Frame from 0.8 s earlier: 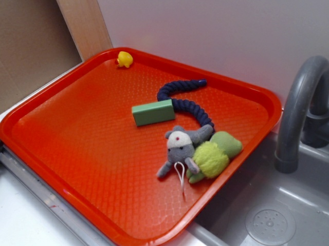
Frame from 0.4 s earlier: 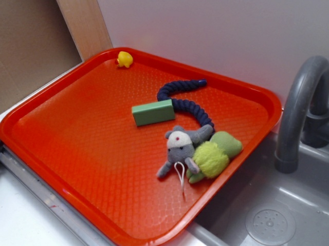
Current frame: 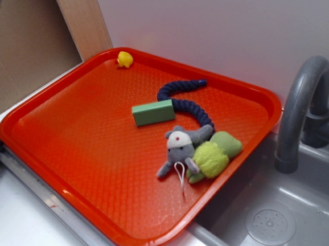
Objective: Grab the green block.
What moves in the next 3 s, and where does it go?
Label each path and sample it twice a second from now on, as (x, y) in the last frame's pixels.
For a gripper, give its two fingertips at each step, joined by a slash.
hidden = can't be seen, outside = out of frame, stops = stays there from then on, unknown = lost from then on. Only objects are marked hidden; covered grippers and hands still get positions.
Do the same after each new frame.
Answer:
green block: (153, 113) (153, 113) (153, 113) (153, 113) (153, 113) (112, 76) (42, 14)
robot's right gripper: outside (55, 27)/(41, 55) (110, 60)/(100, 83) (146, 93)/(139, 114) (148, 111)/(143, 132) (115, 77)/(115, 90) (27, 17)/(33, 25)

